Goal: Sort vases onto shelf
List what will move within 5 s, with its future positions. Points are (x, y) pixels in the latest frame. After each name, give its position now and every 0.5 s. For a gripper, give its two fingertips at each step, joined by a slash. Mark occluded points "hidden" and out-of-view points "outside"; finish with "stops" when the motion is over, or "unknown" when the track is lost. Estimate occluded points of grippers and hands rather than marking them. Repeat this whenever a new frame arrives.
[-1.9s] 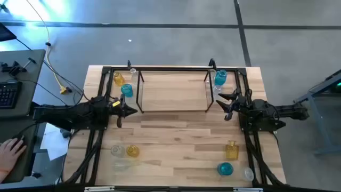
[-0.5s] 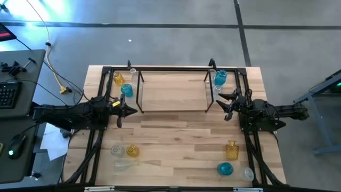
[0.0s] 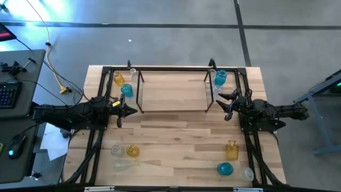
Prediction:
robot's left gripper: (138, 112)/(138, 112) (138, 112)/(138, 112) (138, 112)/(138, 112) (138, 110)/(138, 110) (135, 104)/(135, 104) (128, 101)/(128, 101) (149, 103)/(149, 103) (148, 94)/(148, 94) (158, 98)/(158, 98) (172, 89)/(172, 89) (163, 113)/(163, 113)

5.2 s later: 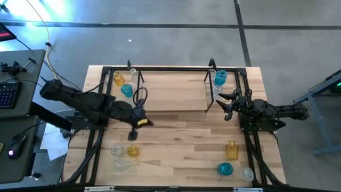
robot's left gripper: (154, 125)/(154, 125) (145, 136)/(144, 140) (143, 139)/(142, 146) (146, 136)/(146, 143) (137, 145)/(136, 153) (134, 143)/(134, 155) stops

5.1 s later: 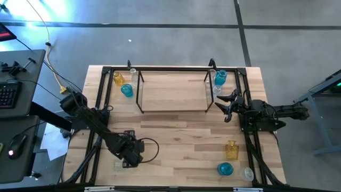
small amber glass vase: hidden hidden hidden hidden hidden hidden (169, 113) (182, 101) (191, 98) stops
robot's left gripper: (133, 144)/(133, 155) (133, 144)/(133, 155) (133, 145)/(132, 156) (133, 145)/(132, 156) (141, 139)/(140, 150) (154, 124)/(152, 135) (167, 103)/(165, 114) (180, 95)/(177, 106) (192, 91)/(189, 101) stops

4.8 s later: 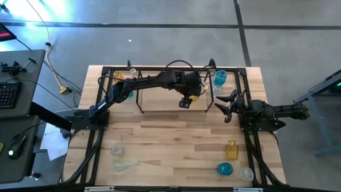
small amber glass vase: (194, 97) (188, 98) (183, 100) stops
robot's left gripper: (194, 90)/(192, 100) (187, 92)/(186, 101) (184, 94)/(182, 103) (184, 94)/(182, 104) (186, 93)/(184, 103) (190, 91)/(188, 102) (187, 90)/(186, 99) (176, 98)/(176, 98) (169, 87)/(169, 87) (151, 88)/(151, 88) (160, 96)/(160, 96)

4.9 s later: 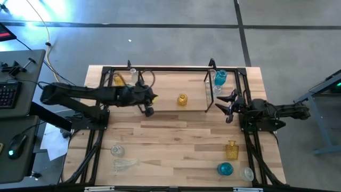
small amber glass vase: (183, 100) (183, 100) (183, 100) (184, 99) (184, 99) (185, 99) (185, 99) (185, 99) (186, 99) (190, 99) (190, 99)
robot's left gripper: (158, 96)/(158, 96) (168, 97)/(168, 97) (173, 100)/(173, 100) (177, 99)/(177, 99) (178, 99)/(178, 99) (180, 98)/(180, 98) (181, 98)/(181, 98) (178, 97)/(178, 97) (180, 97)/(180, 97) (182, 100)/(182, 100) (182, 95)/(182, 95)

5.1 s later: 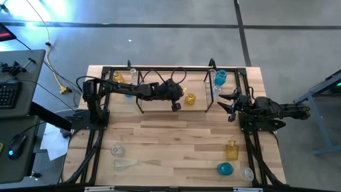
robot's left gripper: (183, 95)/(183, 95) (184, 98)/(184, 98) (185, 96)/(185, 96) (186, 96)/(186, 96) (189, 98)/(189, 98) (192, 99)/(192, 99) (194, 97)/(194, 97) (194, 99)/(194, 99) (193, 100)/(193, 100) (186, 95)/(186, 95) (188, 95)/(188, 95)

